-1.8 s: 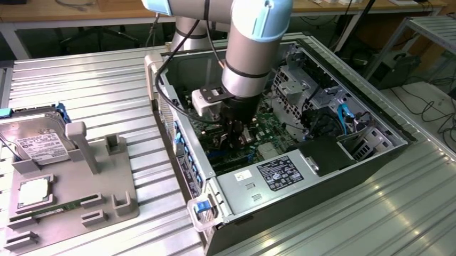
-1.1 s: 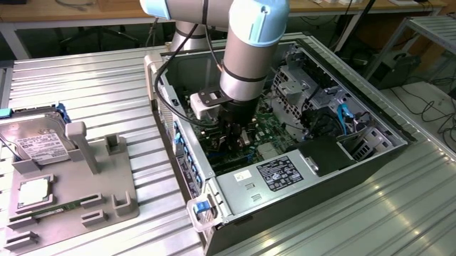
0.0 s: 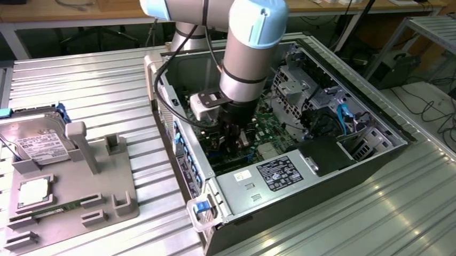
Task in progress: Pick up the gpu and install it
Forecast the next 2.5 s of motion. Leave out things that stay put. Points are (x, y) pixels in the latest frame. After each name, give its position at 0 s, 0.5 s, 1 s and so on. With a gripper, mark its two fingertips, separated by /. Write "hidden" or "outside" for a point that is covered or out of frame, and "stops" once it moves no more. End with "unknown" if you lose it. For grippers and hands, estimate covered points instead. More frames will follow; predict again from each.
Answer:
gripper: (223, 145)/(228, 153) (224, 139)/(229, 148) (226, 134)/(231, 142) (228, 128)/(233, 137) (230, 132)/(231, 134) (231, 132)/(231, 133)

